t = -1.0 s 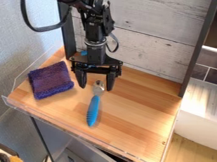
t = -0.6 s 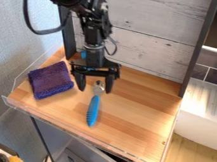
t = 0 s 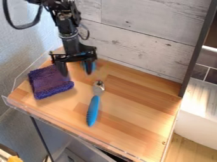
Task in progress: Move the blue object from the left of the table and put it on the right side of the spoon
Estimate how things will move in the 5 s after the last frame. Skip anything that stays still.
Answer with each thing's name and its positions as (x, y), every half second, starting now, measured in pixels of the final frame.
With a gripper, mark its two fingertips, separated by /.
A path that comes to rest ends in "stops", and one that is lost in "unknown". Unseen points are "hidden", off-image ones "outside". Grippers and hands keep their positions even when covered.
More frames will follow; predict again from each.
blue arch block: (88, 62) (88, 61) (88, 61) (87, 60) (87, 61) (85, 62) (80, 59) (98, 88) (123, 108) (131, 112) (131, 112)
black robot gripper: (65, 76)/(89, 74) (71, 67)/(93, 64) (76, 65)/(96, 63) (80, 66)/(97, 64) (81, 69)/(95, 68) (78, 71)/(93, 69) (74, 69)/(91, 66) (93, 102)/(111, 96) (119, 122)/(137, 118) (125, 123)/(145, 119) (123, 115)/(146, 109)

